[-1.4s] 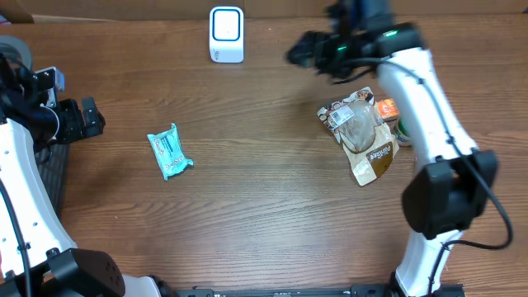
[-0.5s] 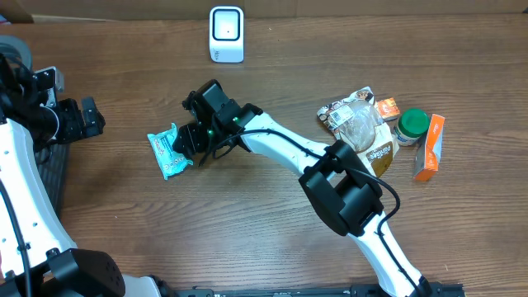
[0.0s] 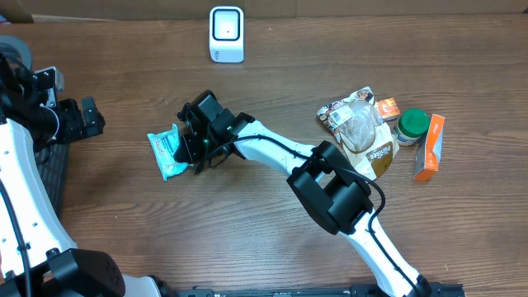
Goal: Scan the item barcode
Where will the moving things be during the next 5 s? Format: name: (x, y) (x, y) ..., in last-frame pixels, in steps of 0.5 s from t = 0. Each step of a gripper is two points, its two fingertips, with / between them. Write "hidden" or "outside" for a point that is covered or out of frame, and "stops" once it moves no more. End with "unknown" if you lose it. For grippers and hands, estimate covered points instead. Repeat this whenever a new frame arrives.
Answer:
teal wipes packet: (169, 153) (201, 141) (233, 129) (259, 119) hidden (246, 134) (246, 134) (252, 153) (261, 178) stops
robot's right gripper: (180, 158)/(181, 158) (210, 146)/(210, 146) (258, 118)/(258, 118) (242, 151)/(249, 142) (221, 154)/(234, 140) (250, 114)/(258, 112) (238, 108)/(248, 107) (230, 154)/(238, 152) (265, 153)/(273, 151) (271, 188)/(282, 183) (273, 193)/(285, 188)

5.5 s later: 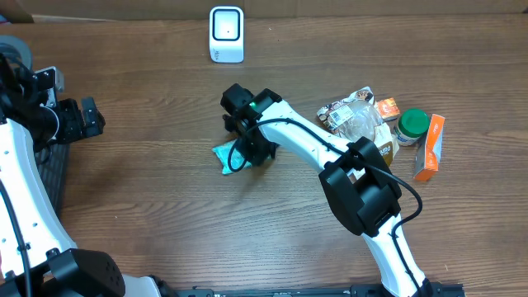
teal wipes packet: (239, 153) (219, 138) (219, 138) (224, 135) (233, 130) (233, 129) (234, 127) (244, 121) (255, 115) (261, 99) (261, 79)
robot's right gripper: (256, 159)/(263, 150) (231, 131)/(237, 116) (197, 123)/(199, 122) (208, 158)/(208, 158) (236, 143)/(237, 142) (255, 123)/(267, 125) (232, 134)/(247, 138) (240, 137)/(240, 137) (275, 109)/(275, 109) (282, 119)/(282, 119) (276, 27)/(277, 27)

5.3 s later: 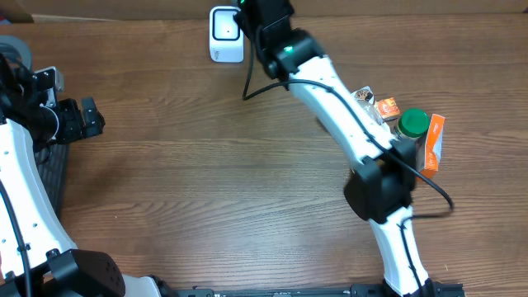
teal wipes packet: hidden (251, 4) (280, 17) (309, 30) (342, 51) (381, 84) (420, 116) stops
robot's right gripper: outside (254, 4)/(254, 4) (248, 9)/(248, 9) (268, 13)/(268, 13) (382, 77)/(382, 78) (421, 114)/(442, 123) (391, 82)/(436, 98) (405, 125)/(459, 132) (429, 117)/(487, 126) (399, 143)/(446, 145) (375, 164)/(415, 162)

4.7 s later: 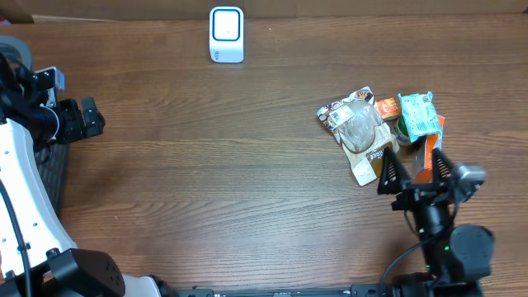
robot's left gripper: (59, 134)/(104, 121) (59, 134)/(104, 121) (59, 134)/(104, 121) (59, 134)/(104, 121) (109, 130)/(160, 135) (129, 138)/(181, 152) (155, 168)/(198, 181) stops
robot's right gripper: (387, 152)/(429, 151) (371, 167)/(409, 166) stops

